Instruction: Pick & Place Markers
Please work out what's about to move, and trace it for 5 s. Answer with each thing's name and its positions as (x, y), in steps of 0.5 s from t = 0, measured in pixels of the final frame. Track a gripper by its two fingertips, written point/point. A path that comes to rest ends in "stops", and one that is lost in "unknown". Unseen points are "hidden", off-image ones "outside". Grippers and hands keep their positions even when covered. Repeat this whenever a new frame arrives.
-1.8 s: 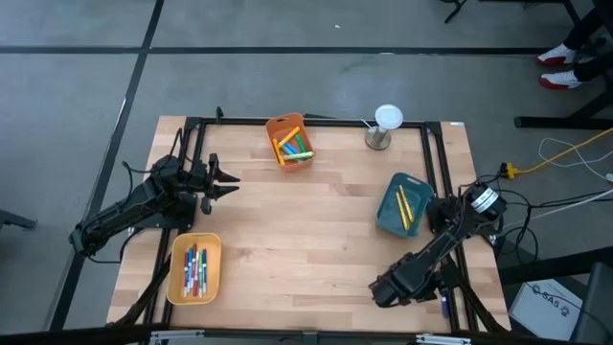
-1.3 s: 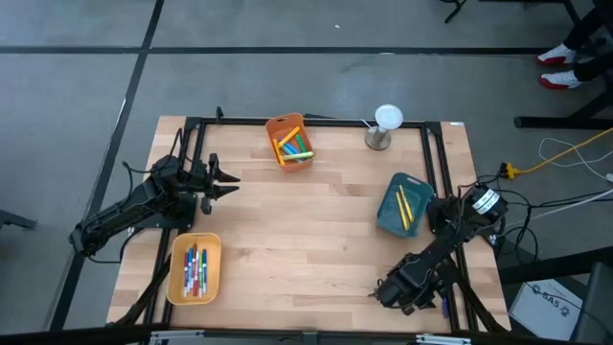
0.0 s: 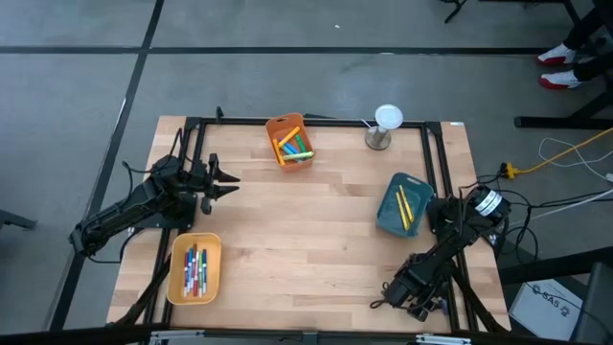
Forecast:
white marker with purple cap: (442, 295) (425, 297) (408, 300) (397, 304) (391, 305) (374, 291) (348, 266) (323, 241) (301, 238) (293, 241) (294, 241)
robot's right gripper: (441, 308)/(446, 299) (425, 306)/(430, 298) (405, 305)/(411, 298) (389, 297)/(397, 293) (379, 289)/(385, 287) (366, 282)/(369, 281) (341, 258)/(343, 257) (319, 232)/(321, 231) (291, 233)/(291, 233) (280, 236)/(280, 233) (297, 233)/(300, 222)

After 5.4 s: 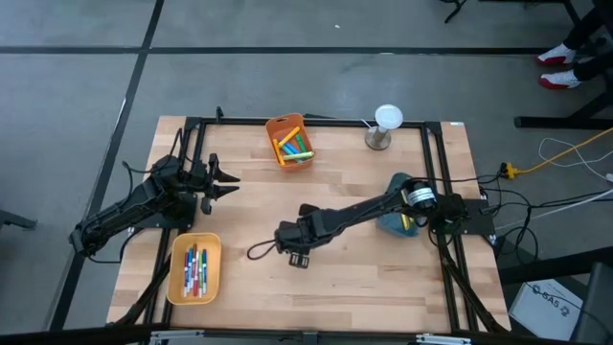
white marker with purple cap: hidden hidden (288, 243) (287, 243) (284, 242) (283, 240) (283, 230) (276, 226) (265, 218) (263, 217) (257, 215)
robot's left gripper: (240, 181)/(239, 188) (240, 181)/(239, 188) (240, 181)/(239, 188) (240, 181)/(239, 187) (240, 181)/(239, 187) (240, 181)/(239, 187) (238, 199)/(235, 206) (249, 207)/(244, 219) (254, 206)/(250, 219) (259, 209)/(255, 219) (260, 215)/(260, 217)
robot's right gripper: (296, 241)/(298, 231) (298, 247)/(299, 238) (295, 242)/(296, 240) (291, 244)/(292, 242) (290, 246)/(290, 244) (286, 243)/(286, 241) (289, 231)/(290, 229) (279, 227)/(280, 225) (268, 220)/(270, 218) stops

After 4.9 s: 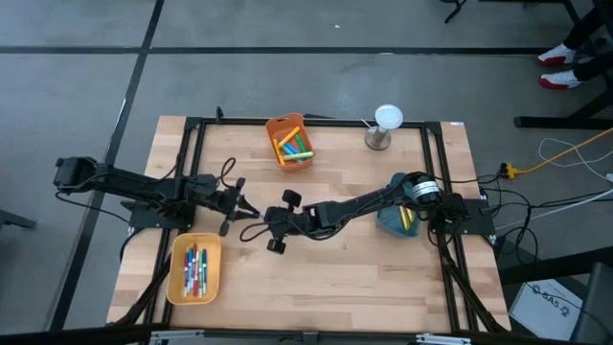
white marker with purple cap: (258, 215) (256, 215) (251, 221) (231, 237) (207, 248) (183, 260) (185, 262) (186, 264) (191, 263) (206, 250) (222, 238)
yellow tray: (194, 268) (194, 268) (194, 268) (194, 268) (194, 268) (194, 268) (194, 268) (194, 268) (198, 265) (214, 251) (230, 238)
robot's left gripper: (260, 215)/(259, 219) (260, 216)/(260, 218) (255, 217)/(254, 219) (234, 235)/(232, 237) (210, 248)/(209, 249) (183, 255)/(182, 258) (187, 252)/(185, 258) (191, 244)/(191, 246) (196, 237)/(196, 237) (223, 235)/(223, 235) (259, 221)/(259, 221)
robot's right gripper: (267, 216)/(268, 214) (266, 222)/(267, 217) (280, 249)/(282, 237) (289, 250)/(292, 238) (288, 246)/(291, 234) (288, 243)/(291, 231) (288, 243)/(291, 231) (304, 246)/(306, 233) (308, 244)/(309, 234) (318, 242)/(319, 233) (329, 244)/(331, 235)

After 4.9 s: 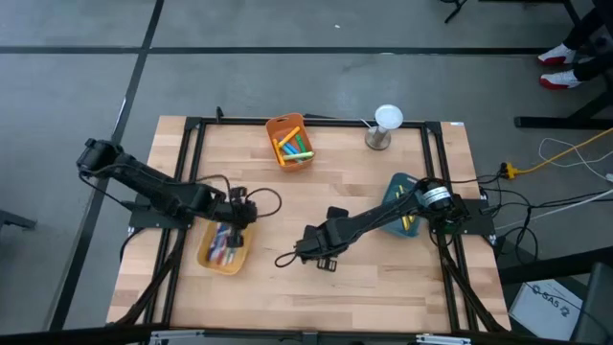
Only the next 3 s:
white marker with purple cap: (217, 240) (241, 234) (240, 233) (234, 230) stops
yellow tray: (227, 240) (242, 234) stops
robot's left gripper: (249, 222)/(249, 222) (287, 215)/(287, 215) (250, 207)/(250, 207) (244, 211)/(244, 211) (243, 212)/(242, 212) (240, 201)/(240, 201) (242, 194)/(242, 194)
robot's right gripper: (328, 242)/(330, 233) (326, 243)/(329, 234) (322, 250)/(325, 241) (311, 236)/(314, 227) (302, 251)/(302, 242) (352, 232)/(349, 222) (371, 225)/(368, 215)

